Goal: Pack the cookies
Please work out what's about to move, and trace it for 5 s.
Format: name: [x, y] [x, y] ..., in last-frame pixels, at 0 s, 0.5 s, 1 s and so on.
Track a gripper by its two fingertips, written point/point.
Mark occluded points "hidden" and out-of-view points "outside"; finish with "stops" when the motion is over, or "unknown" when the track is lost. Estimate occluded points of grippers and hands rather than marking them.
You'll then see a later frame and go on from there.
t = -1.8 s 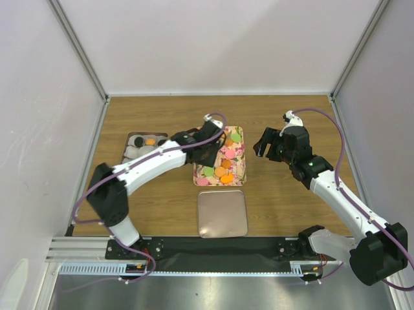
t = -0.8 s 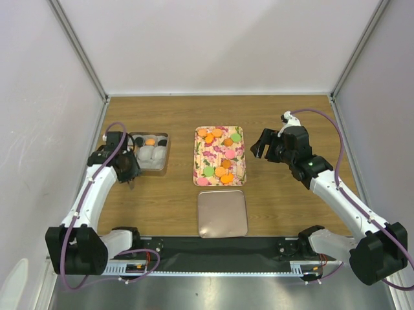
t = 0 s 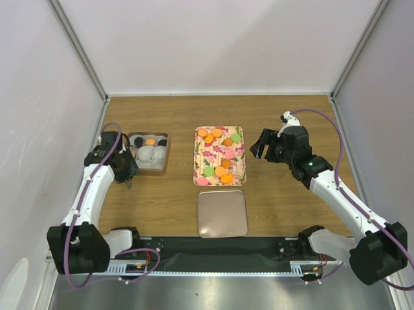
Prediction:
metal tongs: [131, 167] [139, 163] [185, 151] [217, 161] [221, 165] [220, 166] [220, 164] [198, 155] [156, 160] [143, 166] [142, 166]
pink cookie: [230, 154] [230, 154] [230, 154] [230, 154] [230, 154] [230, 154] [231, 151] [210, 138] [162, 139] [147, 148] [147, 153]
robot's left gripper: [128, 179]/[137, 174] [130, 173]/[140, 170] [185, 159]/[196, 160] [205, 167]/[215, 170] [210, 173]/[220, 177] [209, 174]/[219, 177] [210, 173]/[217, 176] [201, 162]/[208, 164] [144, 169]/[152, 168] [138, 178]/[146, 177] [136, 176]/[143, 174]

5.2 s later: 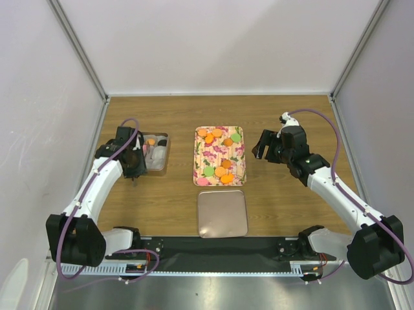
metal tongs: [142, 166] [142, 165] [168, 155] [193, 167] [213, 176] [214, 175] [214, 175] [212, 173] [207, 166] [177, 155] [154, 163]
orange-brown cookie: [226, 164] [226, 164] [226, 164] [226, 164] [226, 164] [226, 164] [226, 164] [223, 160] [218, 150] [187, 135] [161, 144]
robot's left gripper: [137, 175]/[144, 174] [135, 176]/[145, 173] [161, 162]/[172, 163] [194, 185]/[204, 189] [202, 182]/[212, 186] [203, 181]/[212, 184] [203, 182]/[212, 186] [203, 182]/[210, 185] [199, 175]/[206, 177] [176, 161]/[184, 162] [146, 173]/[154, 172]

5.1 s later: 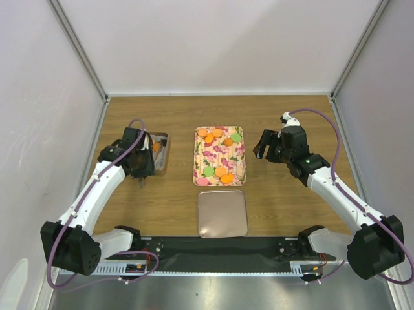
metal tongs: [150, 165] [152, 168] [153, 161] [188, 149] [212, 151] [214, 153] [214, 153] [202, 154] [178, 155] [153, 168] [134, 180]
orange-brown cookie: [156, 147] [159, 152] [160, 154] hidden hidden hidden hidden hidden hidden hidden [160, 154]
orange-brown cookie: [228, 142] [228, 142] [228, 142] [228, 142] [228, 142] [228, 142] [227, 141] [214, 139] [189, 136] [170, 150] [157, 166]
robot's left gripper: [145, 175]/[153, 174] [146, 179]/[155, 177] [146, 168]/[155, 167] [191, 157]/[200, 158] [205, 161]/[214, 163] [208, 161]/[216, 163] [208, 162]/[215, 164] [206, 160]/[212, 162] [187, 158]/[193, 159] [142, 183]/[149, 181] [133, 191]/[140, 189]

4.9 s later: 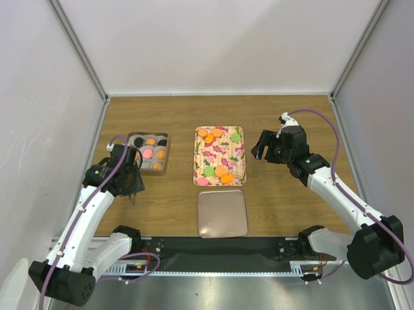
metal tongs: [134, 181] [135, 176] [139, 168] [143, 159] [148, 160] [165, 158] [207, 144] [257, 146] [280, 158] [282, 161] [283, 161]
robot's left gripper: [133, 191]/[140, 189] [135, 187]/[142, 185] [137, 179]/[145, 178] [142, 170]/[149, 168] [147, 170]/[154, 168] [159, 174]/[166, 174] [204, 148]/[211, 149] [256, 157]/[262, 160] [270, 165]/[277, 169] [271, 165]/[283, 173] [271, 164]/[285, 173]
robot's right gripper: [252, 151]/[268, 153] [252, 151]/[268, 153] [253, 151]/[269, 154] [248, 148]/[263, 151] [247, 139]/[262, 144] [246, 144]/[261, 149] [268, 132]/[282, 140] [283, 134]/[297, 145] [290, 143]/[306, 154] [292, 147]/[307, 158] [292, 147]/[308, 158]

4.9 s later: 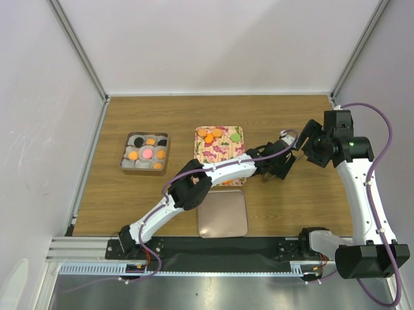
square metal tin lid: [223, 214] [223, 214] [223, 214] [223, 214] [223, 214] [223, 214] [223, 214] [223, 214] [224, 216] [217, 193] [210, 176]
robot's left gripper: [271, 164]/[285, 173] [269, 162]/[283, 171] [263, 159]/[278, 168] [257, 151]/[272, 157] [227, 141]/[242, 144] [184, 158]/[199, 157] [173, 168]/[189, 166] [174, 171]/[189, 169] [175, 174]/[192, 173] [180, 175]/[197, 174] [187, 171]/[200, 168]
robot's right gripper: [292, 147]/[308, 158] [293, 145]/[309, 156] [295, 142]/[311, 153] [295, 141]/[311, 152] [280, 152]/[296, 160] [249, 187]/[262, 187] [243, 198]/[251, 196] [243, 197]/[246, 196] [244, 196]/[244, 196] [240, 176]/[240, 176] [234, 160]/[234, 160]

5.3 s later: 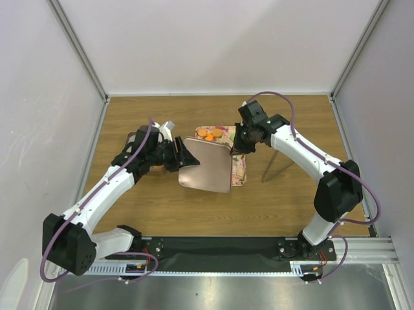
square metal tin lid: [206, 165] [203, 158] [198, 150] [190, 138] [191, 139] [192, 140] [194, 141] [196, 142] hidden hidden [177, 132]
robot's left gripper: [192, 166]/[199, 163] [195, 161]/[196, 160] [189, 150]/[190, 149] [184, 140]/[185, 138] [183, 142]/[184, 140] [185, 142]/[186, 140] [185, 141]/[186, 139] [184, 142]/[188, 135] [172, 132]/[181, 115] [131, 128]/[144, 112] [111, 148]/[126, 130]
robot's right gripper: [231, 154]/[231, 154] [226, 148]/[231, 149] [210, 141]/[230, 135] [198, 154]/[216, 135] [191, 162]/[203, 140] [193, 155]/[201, 137] [193, 149]/[195, 143] [194, 147]/[195, 145] [198, 147]/[199, 145] [189, 113]/[191, 111] [176, 142]/[177, 142]

